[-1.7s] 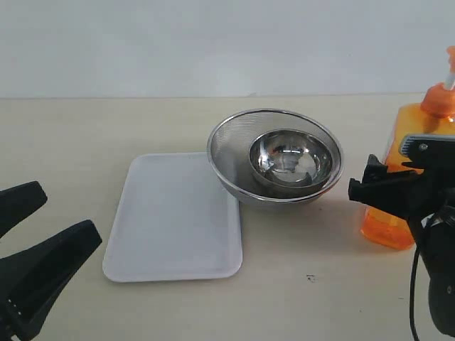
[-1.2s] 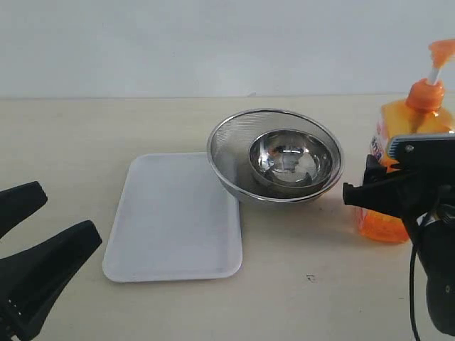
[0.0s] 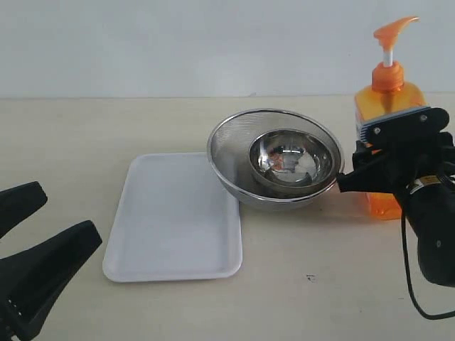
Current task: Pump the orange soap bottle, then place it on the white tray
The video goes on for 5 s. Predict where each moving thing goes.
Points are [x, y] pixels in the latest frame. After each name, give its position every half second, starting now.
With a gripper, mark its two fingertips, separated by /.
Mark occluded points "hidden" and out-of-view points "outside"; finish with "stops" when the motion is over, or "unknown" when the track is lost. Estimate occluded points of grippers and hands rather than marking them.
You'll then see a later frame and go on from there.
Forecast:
orange soap pump bottle: [391, 131] [393, 131] [392, 131] [392, 131] [390, 130] [387, 130] [387, 130] [385, 130] [384, 130] stops
robot's left gripper: [44, 192]/[94, 230] [44, 192]/[94, 230] [30, 168]/[80, 206] [64, 185]/[103, 277] [83, 213]/outside [84, 146]/[87, 150] [139, 38]/[143, 40] [154, 39]/[157, 41] [199, 13]/[219, 21] outside outside
robot's right gripper: [365, 146]/[412, 134] [366, 144]/[413, 134] [365, 145]/[412, 135] [365, 145]/[412, 135] [364, 145]/[410, 132] [362, 145]/[409, 132] [362, 145]/[408, 132] [360, 145]/[406, 131] [359, 145]/[404, 131] stops

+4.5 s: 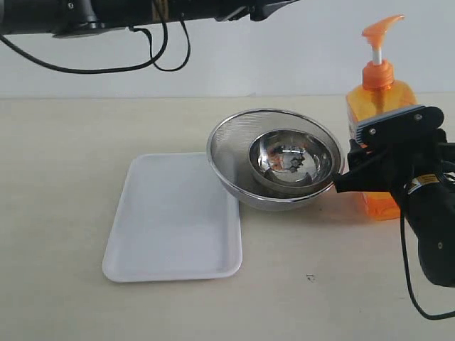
orange soap pump bottle: [384, 130] [381, 130] [378, 130] [376, 130] [375, 130] [374, 130] stops
robot's left gripper: outside outside outside [344, 8]/[384, 4] [354, 24]/[395, 26] outside outside [347, 13]/[380, 8] [350, 27]/[382, 22] [338, 13]/[372, 7] outside
robot's right gripper: [358, 145]/[404, 131] [356, 145]/[401, 130] [353, 146]/[398, 130] [352, 146]/[396, 130] [352, 146]/[396, 130] [350, 146]/[394, 129] stops

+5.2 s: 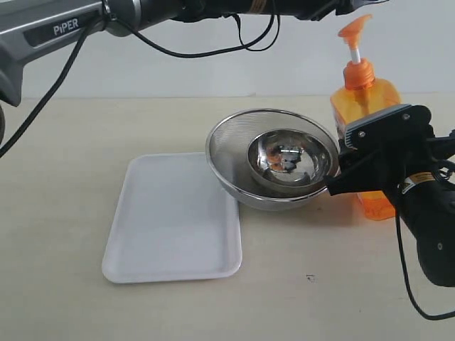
metal mesh strainer bowl: [273, 159] [272, 159] [272, 159] [271, 159] [270, 159] [269, 159] [265, 158] stops
small shiny steel bowl: [289, 162] [289, 162] [289, 162] [288, 162] [286, 162] [286, 162] [282, 161] stops
robot's left gripper: outside outside outside [392, 9]/[395, 9] [368, 5]/[371, 5] [338, 5]/[340, 5] [345, 18]/[347, 19] outside outside [361, 10]/[362, 11] [354, 12]/[356, 13]
robot's right gripper: [347, 145]/[391, 128] [347, 145]/[391, 128] [347, 145]/[391, 128] [346, 146]/[389, 128] [344, 146]/[388, 128] [344, 146]/[387, 128] [340, 146]/[383, 129] [337, 147]/[380, 128] [338, 148]/[380, 128] stops

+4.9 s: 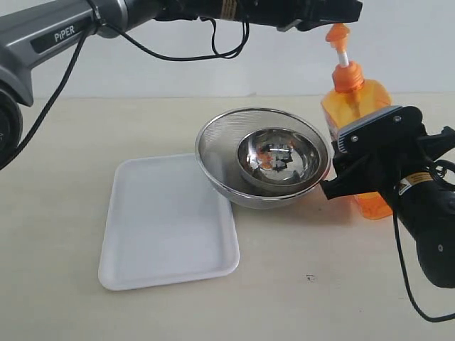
robot's left gripper: [356, 12]/[357, 12] [342, 12]/[344, 12] [335, 6]/[336, 6] [359, 10]/[361, 11] [358, 13]/[359, 14] outside outside outside outside outside outside

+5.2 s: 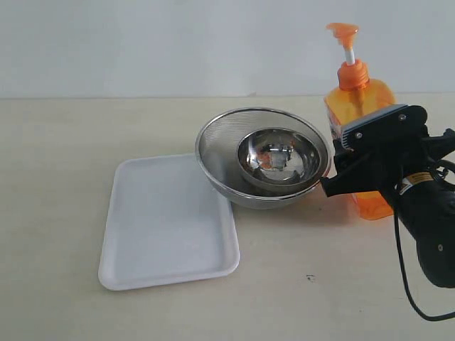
orange soap pump bottle: [367, 131] [367, 131] [367, 131] [367, 131] [374, 131] stops
robot's right gripper: [342, 146]/[385, 128] [342, 146]/[385, 128] [342, 146]/[385, 128] [342, 146]/[385, 128] [342, 146]/[385, 128] [353, 142]/[398, 128] stops

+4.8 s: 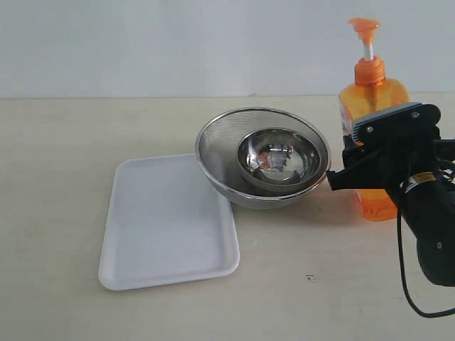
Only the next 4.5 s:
orange soap pump bottle: [376, 130] [376, 130] [376, 130] [376, 130] [376, 130] [377, 130] [376, 129] [370, 130] [365, 131] [360, 131]
robot's right gripper: [352, 142]/[397, 127] [352, 142]/[397, 127] [352, 141]/[397, 127] [352, 141]/[397, 127] [352, 140]/[397, 127] [352, 140]/[397, 127] [351, 140]/[397, 127] [338, 144]/[380, 122] [341, 144]/[383, 123] [335, 145]/[376, 122]

